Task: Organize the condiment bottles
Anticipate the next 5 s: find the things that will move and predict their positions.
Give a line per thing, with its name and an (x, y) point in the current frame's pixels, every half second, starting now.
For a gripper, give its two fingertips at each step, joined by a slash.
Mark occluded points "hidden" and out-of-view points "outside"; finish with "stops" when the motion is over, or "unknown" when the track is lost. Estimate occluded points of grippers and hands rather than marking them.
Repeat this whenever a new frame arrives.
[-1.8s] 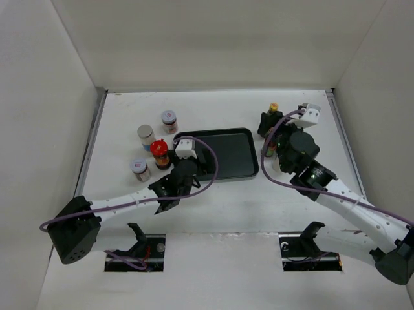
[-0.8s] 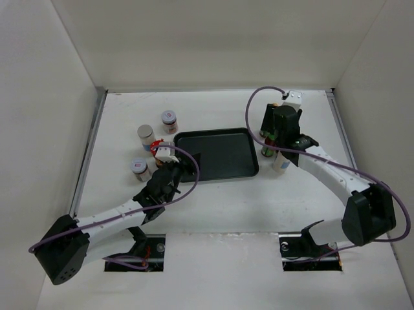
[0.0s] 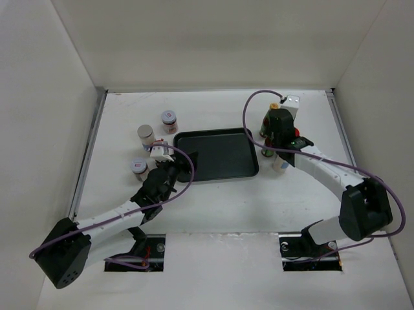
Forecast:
yellow-capped sauce bottle: (270, 140) (264, 134) (245, 130) (229, 124) (220, 125) stops
robot's left gripper: (182, 152)/(196, 151) (182, 153)/(196, 151) (181, 152)/(195, 151) (180, 153)/(194, 151) (179, 152)/(193, 150) (180, 153)/(193, 151) (179, 153)/(193, 151) (163, 144)/(183, 139) (148, 154)/(169, 149) (153, 152)/(169, 148) (161, 134)/(179, 132)
robot's right gripper: (273, 124)/(281, 125) (264, 114)/(273, 115) (241, 112)/(250, 112) (229, 106)/(237, 106) (216, 110)/(224, 110) (216, 111)/(224, 109) (212, 109)/(227, 107) (233, 117)/(238, 117) (227, 152)/(240, 150) stops

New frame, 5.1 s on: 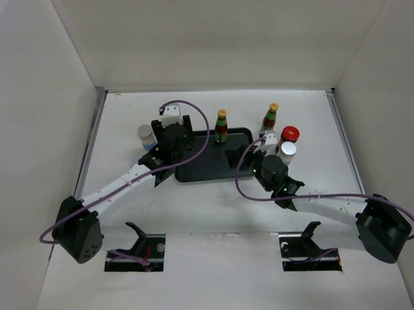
white shaker with blue label: (147, 138) (147, 138) (147, 138) hidden hidden hidden hidden hidden (184, 139) stops
robot's left gripper: (167, 128)/(185, 126) (189, 132)/(205, 132) (192, 128)/(210, 127) (169, 123)/(190, 118) (135, 134)/(155, 124) (138, 136)/(151, 130) (164, 132)/(178, 128) (175, 133)/(189, 130) (170, 127)/(193, 122) (174, 142)/(195, 139) (175, 152)/(195, 149)
robot's right gripper: (226, 150)/(239, 148) (229, 148)/(242, 147) (229, 149)/(242, 148) (229, 149)/(242, 148) (228, 150)/(242, 149) (227, 152)/(241, 150) (226, 152)/(240, 151) (226, 152)/(240, 151) (227, 152)/(241, 150) (252, 136)/(262, 137) (286, 136)/(309, 145)

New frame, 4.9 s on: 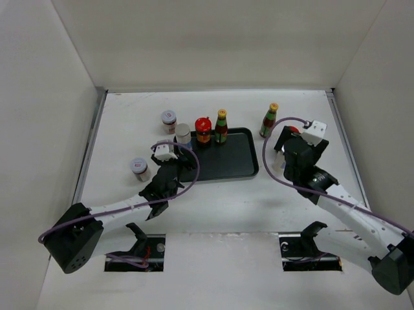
white shaker with silver cap: (284, 157) (284, 157) (269, 146) (247, 134) (240, 130) (241, 129) (241, 129) (241, 129) (241, 129) hidden (241, 129)
yellow-capped sauce bottle: (269, 121) (269, 121) (269, 121) (269, 121) (269, 121) (269, 121) (269, 121) (270, 123) (252, 133) (229, 152) (223, 150)
robot's right gripper: (286, 136)/(309, 144) (277, 145)/(298, 151) (270, 142)/(286, 145) (235, 123)/(250, 123) (233, 119)/(251, 121) (255, 98)/(268, 101) (267, 107)/(280, 109) (274, 111)/(282, 112) (249, 121)/(258, 120) (224, 139)/(232, 137) (217, 138)/(225, 136)

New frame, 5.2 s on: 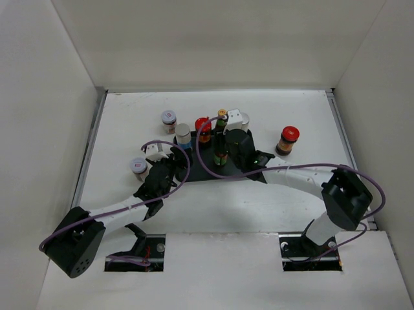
red-lidded jar: (287, 141) hidden (287, 141) (286, 140) (273, 142) (247, 148) (239, 149) stops
robot's left gripper: (172, 153)/(189, 148) (172, 153)/(189, 148) (173, 153)/(189, 148) (173, 153)/(190, 148) (172, 153)/(189, 148) (167, 150)/(183, 145) (158, 149)/(175, 141) (149, 120)/(167, 110) (157, 125)/(175, 118) (159, 122)/(176, 116) (161, 121)/(174, 116)
robot's right gripper: (214, 137)/(226, 134) (249, 119)/(256, 119) (283, 131)/(304, 138) (281, 132)/(297, 137) (267, 130)/(284, 134) (240, 142)/(256, 141) (230, 139)/(251, 138) (243, 142)/(264, 144) (245, 142)/(266, 145) (244, 142)/(265, 145) (241, 145)/(261, 147)

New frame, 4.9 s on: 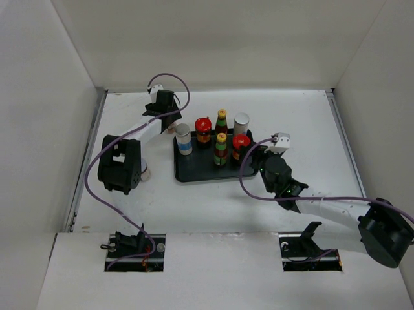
small white-lidded jar: (169, 121) (155, 120) hidden hidden (206, 158) stops
small white-lidded jar: (140, 169) (140, 169) (140, 169) (140, 169) (140, 169) (140, 169) hidden hidden hidden hidden (191, 160)
robot's left gripper: (161, 121)/(174, 116) (141, 113)/(155, 106) (157, 140)/(172, 136) (190, 153)/(205, 152) (198, 153)/(217, 153) (182, 145)/(200, 143) (126, 171)/(144, 159) (130, 170)/(145, 160) (137, 163)/(152, 156) (173, 151)/(188, 148) (181, 155)/(196, 152)

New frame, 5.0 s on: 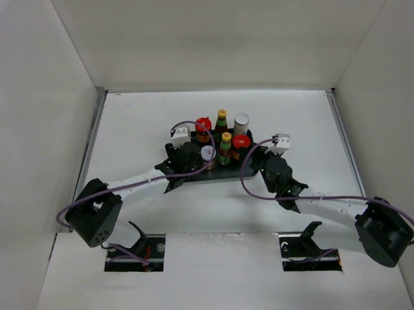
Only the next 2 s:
robot's left gripper: (181, 154)/(196, 152) (174, 148)/(198, 144) (140, 150)/(161, 138) (130, 168)/(146, 151) (140, 170)/(154, 154)
robot's right gripper: (240, 147)/(260, 148) (240, 147)/(260, 148) (254, 138)/(273, 143) (258, 141)/(268, 144) (278, 136)/(280, 137)

